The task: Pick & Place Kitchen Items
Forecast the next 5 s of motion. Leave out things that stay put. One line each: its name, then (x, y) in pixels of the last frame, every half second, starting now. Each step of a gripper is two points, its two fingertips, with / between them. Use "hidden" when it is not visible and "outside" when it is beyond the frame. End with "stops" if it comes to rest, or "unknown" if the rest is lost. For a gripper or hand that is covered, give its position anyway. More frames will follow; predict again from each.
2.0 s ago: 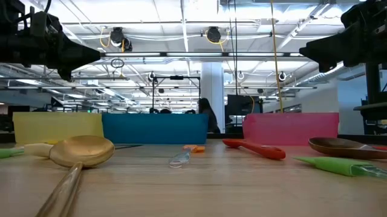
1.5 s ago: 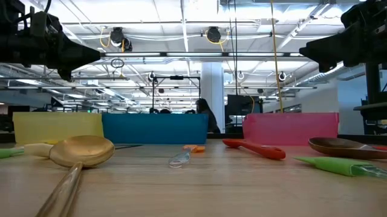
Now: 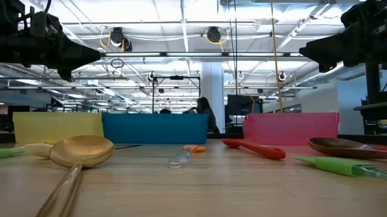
robot's right gripper: (309, 63)/(302, 66) (309, 63)/(302, 67) (308, 63)/(302, 67) (309, 63)/(302, 66) (308, 63)/(302, 67) (309, 63)/(302, 66) (309, 63)/(302, 66) (309, 63)/(302, 67) (309, 63)/(302, 66) (309, 63)/(302, 66) (310, 26)/(304, 31)

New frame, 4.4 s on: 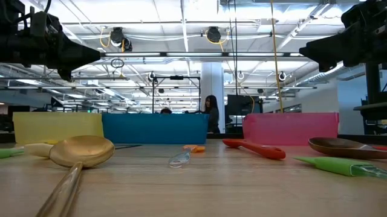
robot's left gripper: (100, 56)/(99, 53) (100, 56)/(99, 53) (101, 58)/(100, 56) (100, 42)/(99, 39) (104, 0)/outside (131, 15)/(130, 14) (138, 40)/(139, 40) (138, 43)/(137, 38) (139, 58)/(135, 48) (125, 71)/(124, 58) (68, 126)/(75, 117)
robot's right gripper: (308, 63)/(302, 66) (308, 35)/(302, 42) (303, 29)/(300, 35) outside/(295, 10) outside outside/(266, 10) (244, 28)/(243, 39) (223, 43)/(224, 53) (231, 60)/(232, 69) (219, 38)/(222, 43) (217, 44)/(221, 48)

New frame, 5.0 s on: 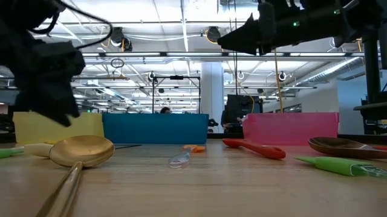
robot's left gripper: (68, 126)/(75, 117) (43, 142)/(60, 136) (30, 151)/(49, 141) (25, 146)/(37, 135) (77, 72)/(81, 51) (32, 100)/(51, 103) (26, 131)/(48, 135) (46, 143)/(67, 144) (47, 142)/(67, 145) (41, 144)/(49, 146) (59, 143)/(59, 143)
robot's right gripper: (217, 44)/(221, 48) (217, 48)/(221, 51) (217, 48)/(221, 51) (217, 46)/(221, 49) (216, 41)/(220, 44) (215, 34)/(216, 38) (215, 33)/(216, 37) (215, 36)/(215, 39) stops

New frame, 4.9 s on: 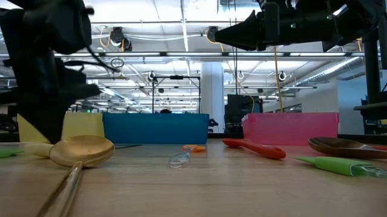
robot's left gripper: (58, 144)/(58, 144) (52, 146)/(53, 146) (60, 145)/(62, 146) (75, 121)/(72, 123) (54, 136)/(49, 141) (50, 147)/(43, 151) (45, 148)/(44, 148) (56, 132)/(50, 134) (58, 137)/(45, 142) (48, 151)/(38, 153) (49, 144)/(45, 145)

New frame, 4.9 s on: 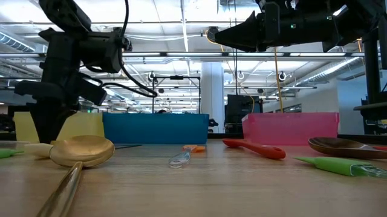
yellow brush with clear handle: (33, 143) (38, 144) (38, 144) (38, 144) (35, 142) (65, 121) (120, 89) (151, 91) (148, 123) hidden hidden
robot's left gripper: (44, 149)/(40, 150) (85, 116)/(84, 116) (69, 134)/(61, 136) (74, 147)/(60, 151) (65, 153)/(58, 155) (77, 151)/(76, 151) (154, 84)/(153, 84) (181, 76)/(182, 76) (171, 129)/(171, 130) (172, 119)/(173, 121) (164, 62)/(164, 60)
robot's right gripper: (214, 38)/(215, 42) (214, 38)/(215, 42) (214, 38)/(215, 42) (214, 38)/(215, 42) (214, 37)/(215, 43) (214, 37)/(215, 44) (214, 38)/(215, 44) (216, 50)/(217, 55) (217, 53)/(217, 58) (216, 48)/(216, 54) (216, 40)/(216, 47)

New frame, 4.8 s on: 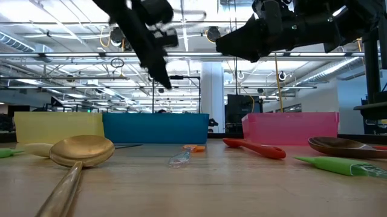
orange brush with clear handle: (186, 155) (186, 155) (186, 155) (186, 155) (186, 155) (183, 155) (175, 154) (158, 153) (157, 153) (157, 153) (154, 152)
robot's left gripper: (170, 86)/(171, 87) (145, 44)/(146, 41) (116, 40)/(117, 38) (103, 37)/(104, 34) (101, 36)/(102, 33) (101, 36)/(101, 33) (101, 35)/(101, 34) (102, 35)/(101, 34) (100, 35)/(100, 33) (95, 30)/(95, 26) (95, 28)/(94, 23)
robot's right gripper: (215, 45)/(216, 50) (220, 29)/(216, 41) (216, 36)/(202, 47) (203, 108)/(184, 103) (203, 145)/(184, 139) (198, 153)/(180, 143) (192, 150)/(189, 149) (191, 140)/(191, 140) (185, 133)/(178, 128) (195, 143)/(175, 135) (204, 165)/(187, 160)

